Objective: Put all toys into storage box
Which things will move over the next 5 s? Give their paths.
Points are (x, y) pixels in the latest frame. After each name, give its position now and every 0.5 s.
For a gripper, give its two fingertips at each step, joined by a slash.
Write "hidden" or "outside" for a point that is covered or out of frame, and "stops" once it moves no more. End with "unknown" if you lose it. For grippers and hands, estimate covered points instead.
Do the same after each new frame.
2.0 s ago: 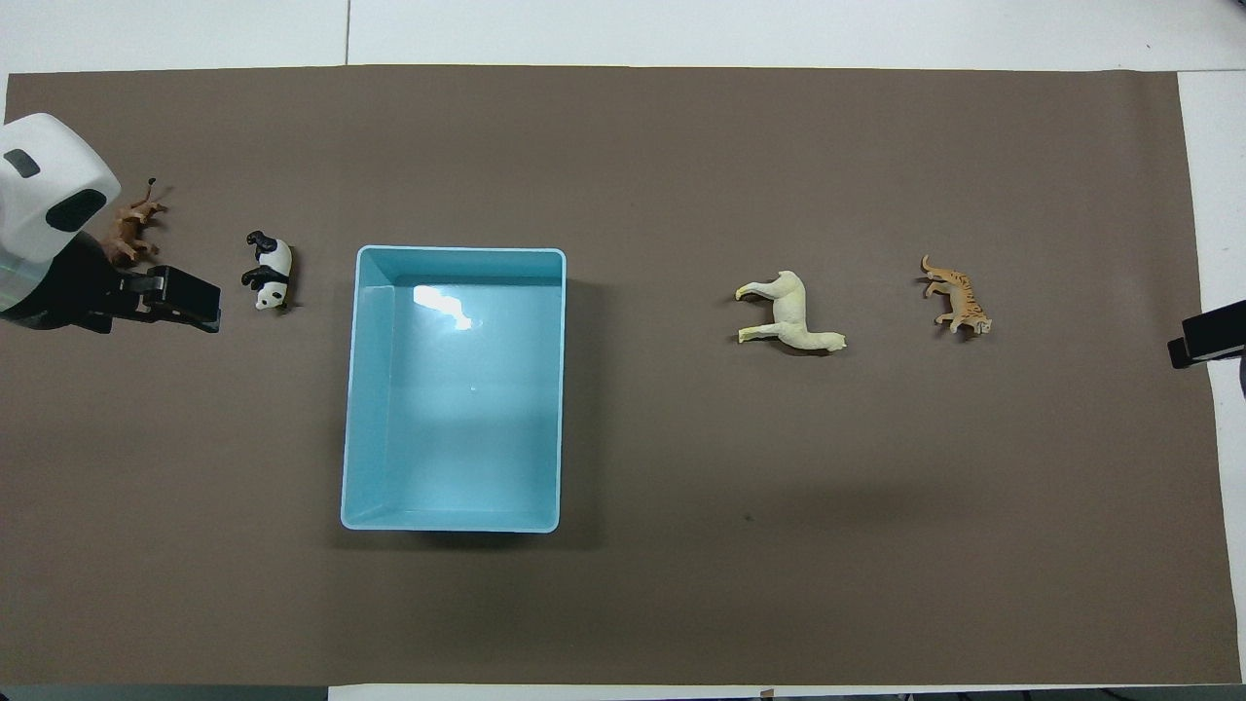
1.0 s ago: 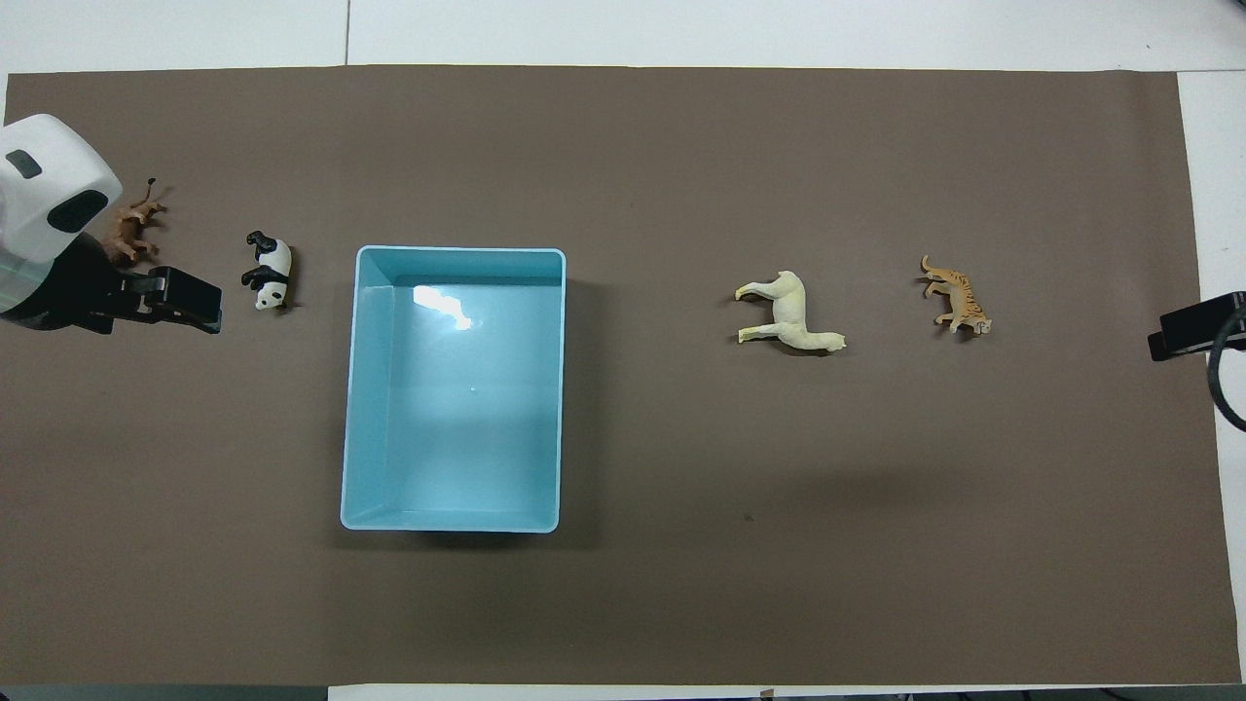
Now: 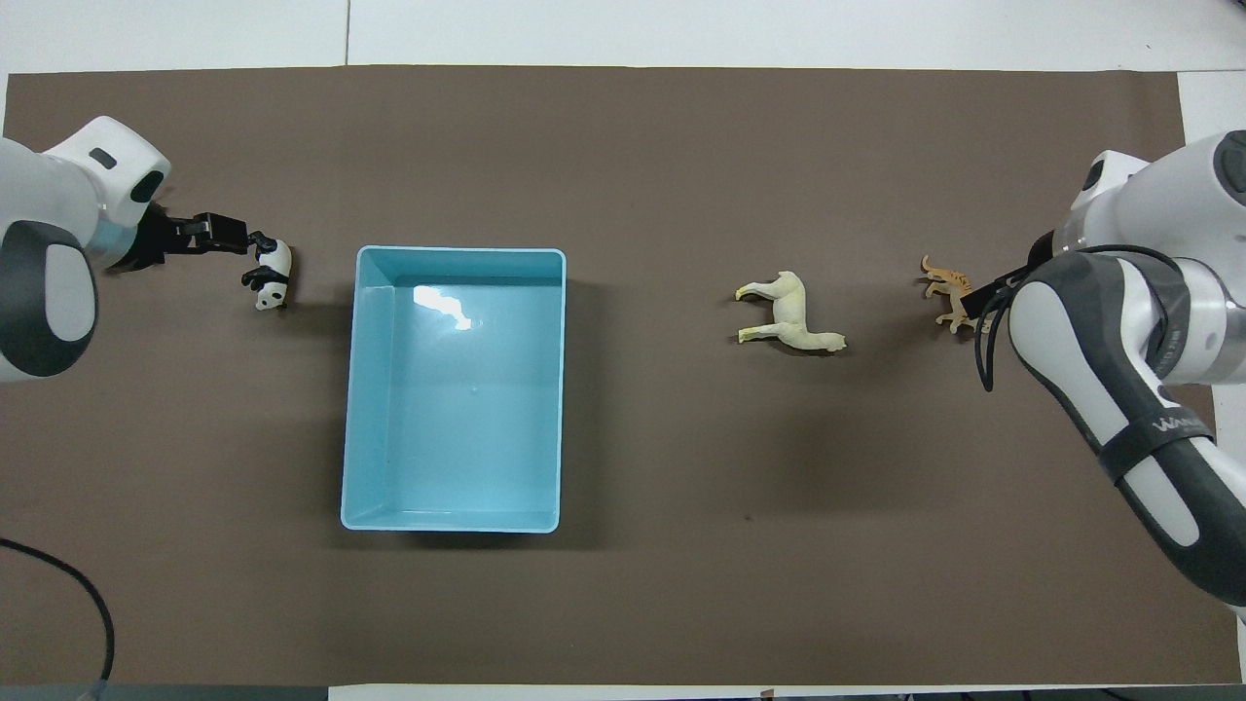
black and white toy panda: (269, 271) (269, 271) (270, 271) (271, 269) (243, 242) (426, 326) (435, 431) (436, 444) hidden hidden hidden
orange toy tiger: (956, 298) (956, 298) (957, 294) (958, 292) (958, 290) (975, 254) (1045, 225) (972, 224) hidden hidden hidden
robot's left gripper: (235, 243)/(157, 252) (282, 256)/(213, 262) (293, 276)/(228, 281) (289, 281)/(250, 283) (263, 254)/(221, 258) (436, 321)/(390, 332) (453, 368)/(375, 388) (257, 287)/(174, 288) (174, 223)/(95, 218) (156, 233)/(84, 225) (149, 228)/(77, 221)
robot's right gripper: (1040, 279)/(973, 306) (999, 283)/(938, 312) (993, 287)/(933, 315) (984, 296)/(936, 318) (977, 304)/(939, 318) (991, 274)/(949, 287) (1072, 256)/(1020, 272) (1004, 254)/(942, 264) (578, 334)/(515, 337) (461, 377)/(408, 384) (514, 390)/(428, 390)

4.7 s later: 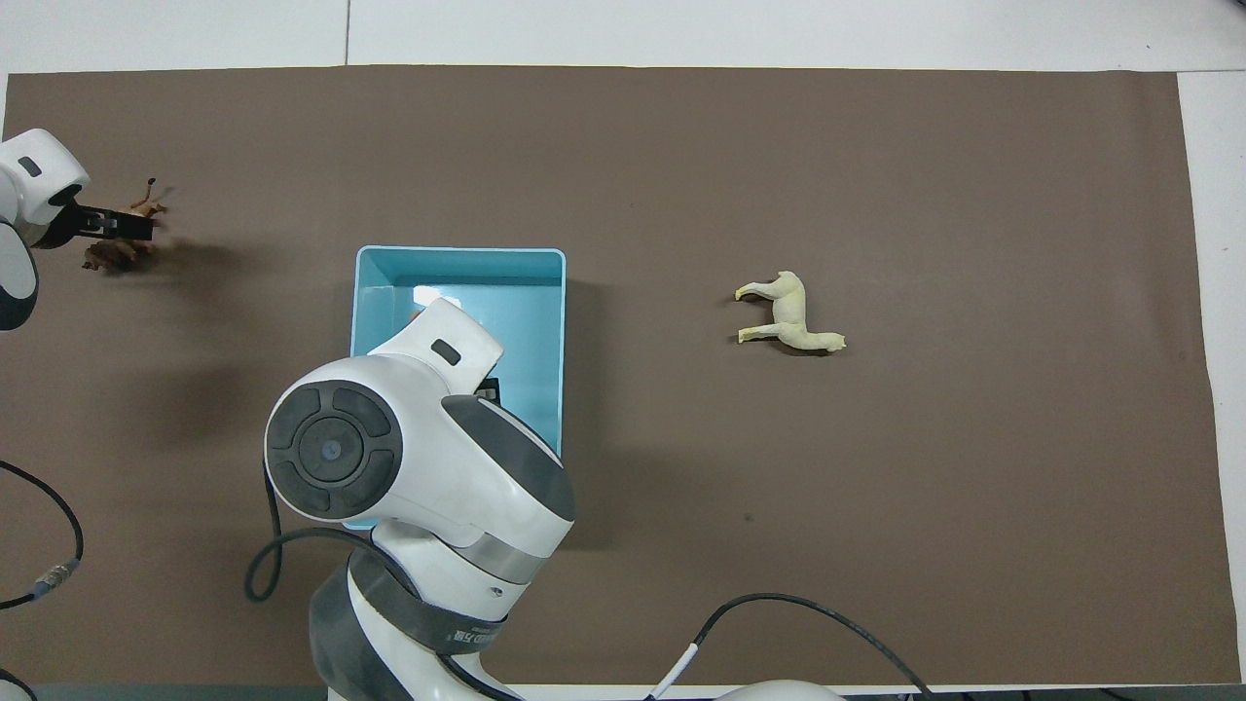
brown toy lion: (127, 234) (128, 234) (134, 237) (143, 253) (236, 298) (390, 349) (441, 369) (430, 368) stops
robot's left gripper: (137, 227)/(63, 219) (159, 231)/(89, 223) (152, 228)/(118, 224) (152, 237)/(128, 239) (237, 297)/(210, 309) (429, 337)/(409, 354) (431, 323)/(385, 366) (299, 299)/(219, 339) (155, 340)/(53, 350) (182, 339)/(87, 344) (180, 341)/(83, 345)
robot's right gripper: (465, 386)/(408, 391) (555, 364)/(468, 360) (737, 279)/(656, 284) (837, 285)/(766, 297) (832, 305)/(766, 323) (826, 298)/(761, 316) (806, 283)/(739, 296) (801, 284)/(736, 296) (790, 293)/(726, 311) (807, 295)/(742, 313) (818, 283)/(789, 290)

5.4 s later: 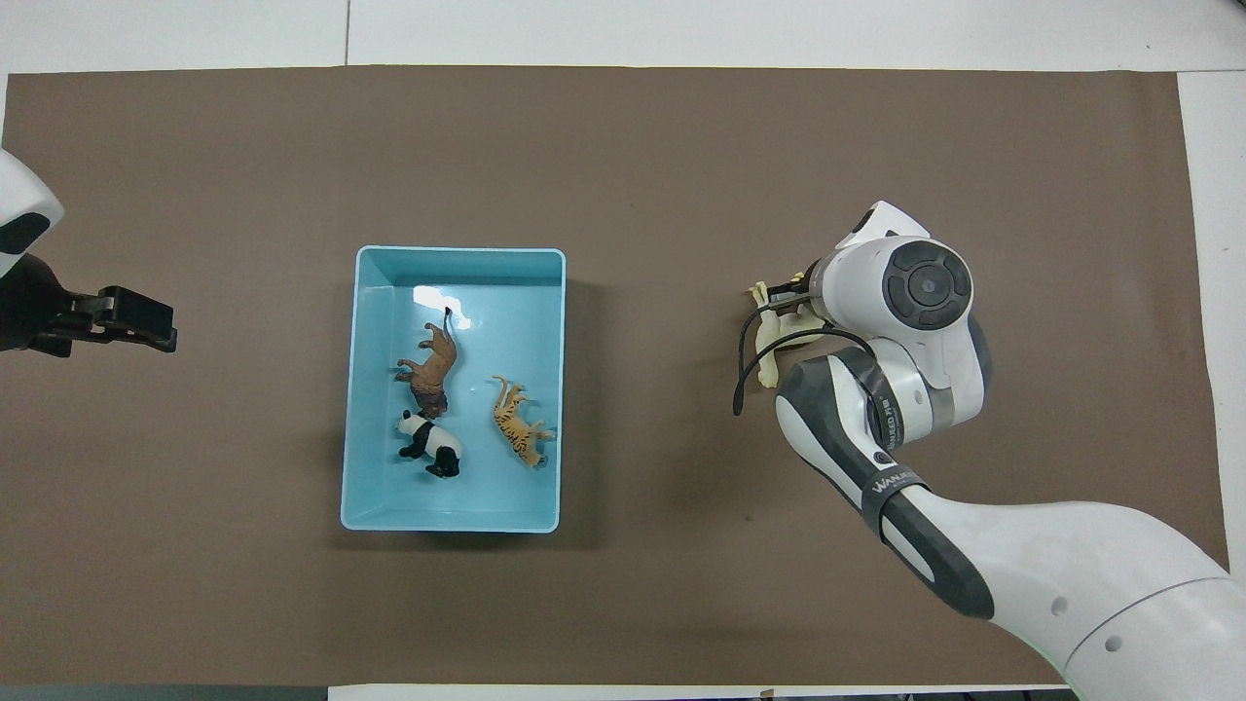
cream toy llama: (785, 327) (774, 326) (669, 293) (501, 333) hidden (489, 337) stops
robot's right gripper: (807, 286)/(797, 288) (799, 285)/(788, 287) (744, 245)/(731, 246) (508, 292)/(494, 293) (483, 331)/(434, 322) (626, 279)/(537, 254) (997, 154)/(900, 157) (1155, 203)/(1054, 208) outside/(1165, 306) (1244, 283)/(1132, 289) outside/(1153, 297)

